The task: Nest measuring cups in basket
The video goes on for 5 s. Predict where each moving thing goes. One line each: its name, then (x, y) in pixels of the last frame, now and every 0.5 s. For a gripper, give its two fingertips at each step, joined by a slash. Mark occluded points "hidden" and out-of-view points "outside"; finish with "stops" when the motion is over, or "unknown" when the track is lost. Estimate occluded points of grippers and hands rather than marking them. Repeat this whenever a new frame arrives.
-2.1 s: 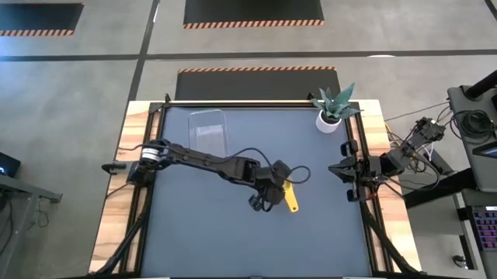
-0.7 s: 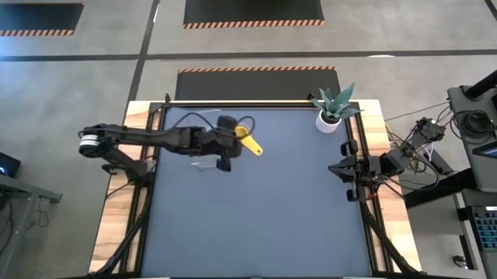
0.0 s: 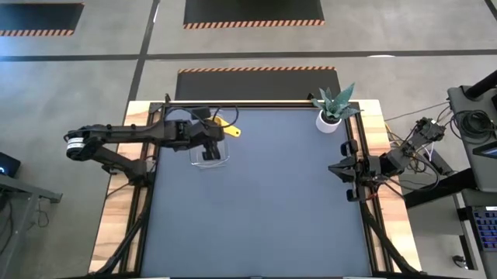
nested measuring cups with yellow top: (224, 126) (215, 128) (209, 126) (208, 129) (210, 133) (211, 136) stops
robot's left gripper: (218, 128)/(219, 132) (211, 131)/(212, 135) (204, 127)/(206, 131) (204, 131)/(206, 135) (206, 136)/(207, 139) (206, 136)/(207, 140) (207, 137)/(208, 141) (205, 139)/(206, 143) stops

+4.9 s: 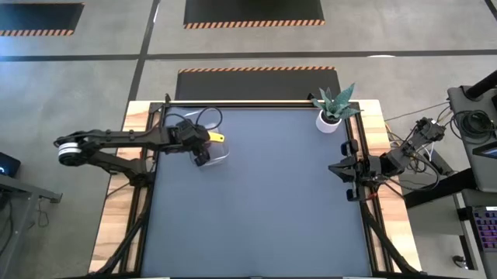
robot's left gripper: (204, 140)/(206, 143) (206, 143)/(207, 146) (207, 141)/(209, 147) (206, 138)/(209, 146) (218, 142)/(220, 151) (214, 156)/(215, 163) (195, 156)/(195, 156) (185, 152)/(185, 152) (192, 159)/(192, 159) (195, 161)/(195, 161) (195, 161)/(195, 161)

